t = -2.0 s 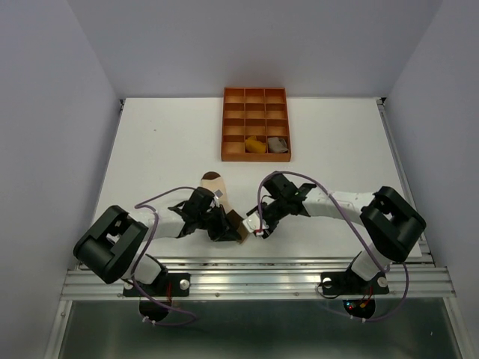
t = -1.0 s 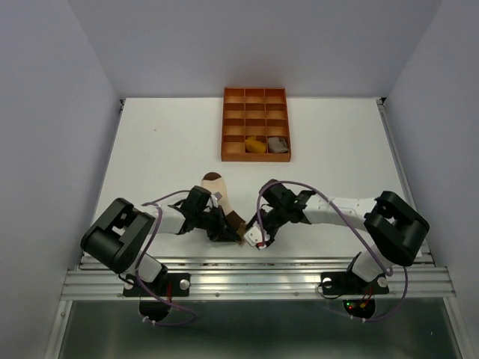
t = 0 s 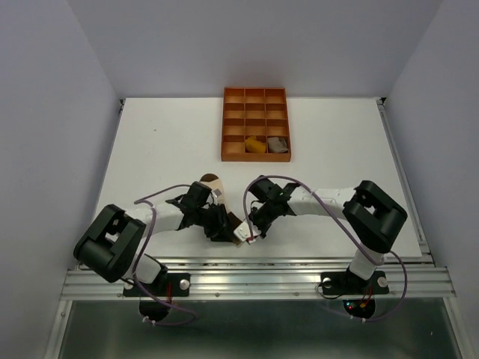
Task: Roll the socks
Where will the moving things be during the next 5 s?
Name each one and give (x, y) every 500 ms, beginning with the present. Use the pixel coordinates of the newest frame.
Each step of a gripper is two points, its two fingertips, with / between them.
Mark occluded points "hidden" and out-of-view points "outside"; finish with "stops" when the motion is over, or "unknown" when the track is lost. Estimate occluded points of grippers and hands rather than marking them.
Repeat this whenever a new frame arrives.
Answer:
beige sock with brown toe and heel: (222, 209) (234, 212) (241, 209) (244, 205) (244, 202) (244, 202) (244, 201) (245, 199) (249, 198) (255, 201) (260, 206)
robot's left gripper: (233, 239)/(239, 236) (212, 226)/(231, 217) (209, 220)/(228, 213) (232, 227)/(253, 227) (253, 221)/(273, 231) (256, 224)/(270, 234) (257, 223)/(268, 231) (260, 222)/(267, 227) (267, 229)/(267, 229) (276, 230)/(276, 230) (280, 232)/(280, 232)
robot's right gripper: (245, 233)/(245, 233) (260, 237)/(260, 237) (269, 231)/(269, 231) (267, 221)/(267, 220) (267, 221)/(266, 220) (266, 221)/(266, 221) (268, 219)/(268, 219) (270, 219)/(270, 218) (269, 219)/(267, 216) (262, 212)/(258, 202) (258, 202)/(259, 191)

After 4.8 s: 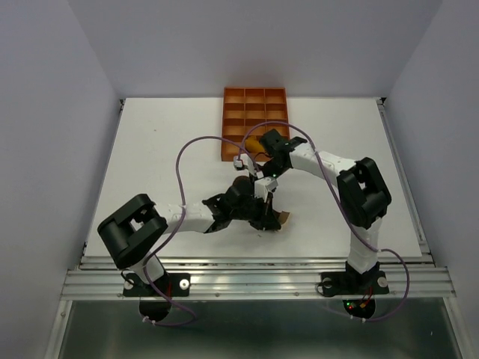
beige sock with brown toe and heel: (259, 203) (263, 211) (264, 211) (264, 207) (263, 205) (262, 205) (260, 205) (264, 204) (268, 204) stops
robot's left gripper: (278, 227)/(278, 227) (261, 239)/(261, 239) (261, 237)/(261, 237) (261, 229)/(261, 229) (259, 229)/(259, 229) (259, 228)/(259, 228) (253, 231)/(258, 229) (235, 221)/(246, 219) (251, 222)/(261, 225) (254, 220)/(263, 224) (260, 225)/(263, 227)
robot's right gripper: (257, 202)/(256, 192) (276, 175)/(282, 165) (276, 187)/(278, 174) (278, 232)/(271, 216) (274, 232)/(266, 216) (276, 238)/(267, 224) (265, 227)/(265, 226) stops

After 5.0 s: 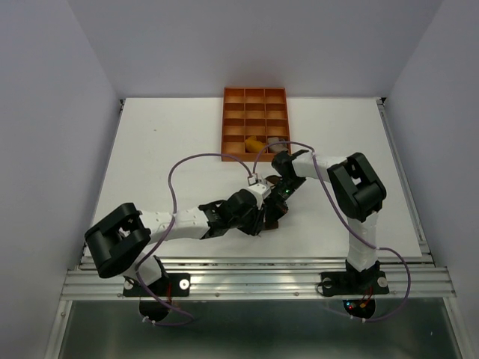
robot's left gripper: (259, 225)/(263, 227) (266, 223)/(266, 223) (271, 225)/(271, 225) (274, 225)/(274, 225) (262, 228)/(262, 228) (263, 228)/(263, 228) (264, 229)/(264, 229) (262, 227)/(262, 227) (261, 228)/(261, 228) (262, 227)/(262, 227) (257, 224)/(262, 221)
robot's right gripper: (265, 225)/(265, 225) (267, 228)/(266, 221) (272, 228)/(273, 218) (276, 226)/(279, 214) (268, 218)/(270, 204) (269, 214)/(269, 198) (277, 232)/(271, 214) (277, 231)/(271, 217) (274, 230)/(267, 216) (271, 231)/(266, 221) (267, 227)/(266, 226)

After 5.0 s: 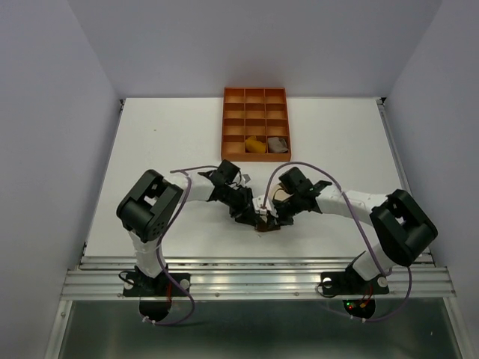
beige sock with brown toe and heel: (275, 206) (280, 207) (286, 203) (286, 203) (287, 203) (289, 204) (287, 204) (282, 205) (277, 212) (278, 219) (278, 221)
robot's left gripper: (257, 224)/(262, 221) (243, 207)/(250, 204) (258, 204)/(266, 203) (260, 207)/(267, 207) (268, 210)/(268, 210) (271, 212)/(271, 212) (266, 209)/(266, 209) (261, 215)/(261, 215) (256, 222)/(256, 222) (258, 226)/(258, 226) (257, 230)/(257, 230)
robot's right gripper: (267, 227)/(266, 226) (269, 216)/(269, 216) (271, 209)/(271, 208) (271, 208)/(271, 208) (271, 210)/(272, 208) (271, 188)/(278, 173) (299, 116)/(318, 117) (281, 153)/(303, 151) (252, 245)/(271, 227) (252, 243)/(269, 222) (254, 246)/(267, 226)

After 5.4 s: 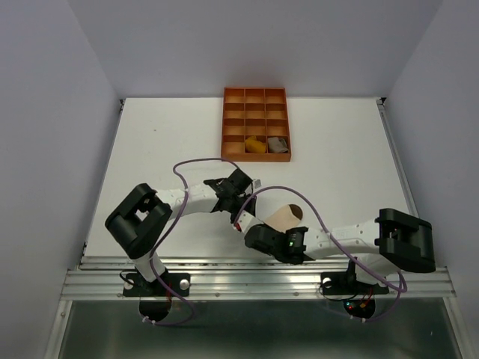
beige sock with brown toe and heel: (277, 223) (268, 222) (257, 223) (251, 223) (251, 219) stops
robot's left gripper: (257, 232)/(257, 232) (233, 216)/(237, 215) (247, 190)/(250, 189) (258, 207)/(260, 207) (255, 203)/(256, 203) (254, 200)/(255, 200) (252, 199)/(253, 199) (251, 198)/(252, 197) (238, 187)/(243, 187) (229, 230)/(237, 229) (229, 225)/(236, 224)
robot's right gripper: (261, 237)/(265, 231) (254, 236)/(255, 234) (242, 239)/(243, 237) (241, 240)/(241, 238) (246, 239)/(247, 237) (245, 231)/(246, 230) stops

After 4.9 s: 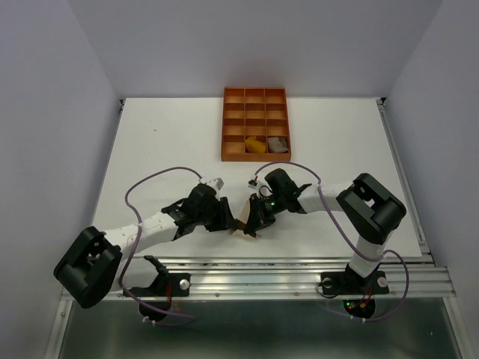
robot's left gripper: (230, 226)/(237, 225) (224, 220)/(236, 218) (229, 225)/(240, 224) (238, 227)/(239, 227) (242, 224)/(243, 224) (241, 226)/(243, 226) (243, 230)/(245, 230) (239, 233)/(241, 233) (237, 235)/(239, 234) (235, 235)/(237, 234) (223, 214)/(232, 211)
robot's right gripper: (246, 232)/(247, 232) (245, 232)/(247, 232) (245, 232)/(246, 232) (245, 232)/(247, 232) (245, 228)/(252, 224) (248, 228)/(258, 216) (244, 242)/(251, 225) (244, 248)/(250, 231) (242, 243)/(246, 231) (241, 236)/(241, 235) (238, 236)/(239, 235)

